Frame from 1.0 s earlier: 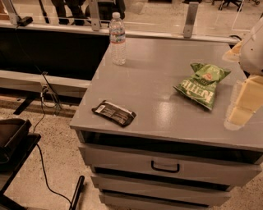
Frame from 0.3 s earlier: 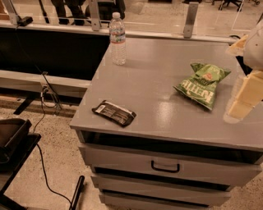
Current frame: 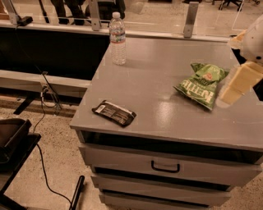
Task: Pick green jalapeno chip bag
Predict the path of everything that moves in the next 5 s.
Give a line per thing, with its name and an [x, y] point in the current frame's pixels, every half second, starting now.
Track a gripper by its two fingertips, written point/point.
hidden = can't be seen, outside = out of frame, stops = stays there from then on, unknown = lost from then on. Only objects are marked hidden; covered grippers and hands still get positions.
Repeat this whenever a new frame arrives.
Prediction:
robot gripper with yellow fingers: [221, 105]/[228, 44] [210, 93]/[227, 46] [200, 91]/[221, 56] [195, 94]/[211, 67] [191, 96]/[200, 78] [191, 95]/[196, 85] stops

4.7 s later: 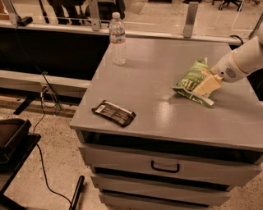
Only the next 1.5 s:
robot gripper with yellow fingers: [191, 95]/[196, 85] [192, 93]/[197, 83] [193, 91]/[198, 82] [194, 90]/[198, 80]

